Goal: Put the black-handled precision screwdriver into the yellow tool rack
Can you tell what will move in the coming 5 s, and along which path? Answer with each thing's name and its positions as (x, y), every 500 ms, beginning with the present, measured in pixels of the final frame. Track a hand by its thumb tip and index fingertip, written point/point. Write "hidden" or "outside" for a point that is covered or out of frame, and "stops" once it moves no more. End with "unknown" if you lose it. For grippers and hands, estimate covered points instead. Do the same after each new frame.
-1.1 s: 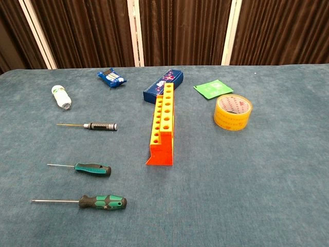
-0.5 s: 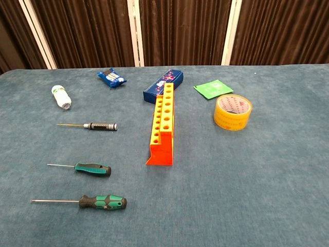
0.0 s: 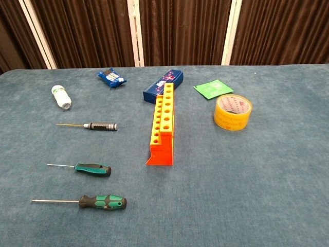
black-handled precision screwdriver: (89, 126) (89, 126) (89, 126) (89, 126) (89, 126) (90, 126) (90, 127) (104, 109) (149, 54) (172, 56) (174, 59)
robot hand: outside (35, 104)/(48, 76) (74, 111)/(81, 93) (95, 125)/(101, 110) (101, 130)/(106, 118) (104, 130)/(107, 122) (107, 132)/(109, 124) (120, 108)/(122, 101) (157, 35)/(153, 29) (179, 34)/(173, 28) (182, 39)/(176, 31)

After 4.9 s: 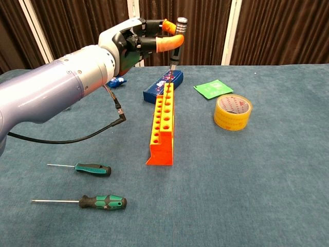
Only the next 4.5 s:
black-handled precision screwdriver: (175, 58) (173, 60) (177, 61) (173, 79) (169, 94) (167, 100) (167, 102) stops
robot hand: (182, 39)/(176, 31) (182, 40)/(176, 32) (186, 40)/(181, 32) (180, 59)/(174, 51) (175, 76)/(170, 67) (173, 84)/(168, 74) (171, 86)/(165, 75) (167, 96)/(157, 79) (165, 84)/(166, 62) (134, 69)/(138, 38)

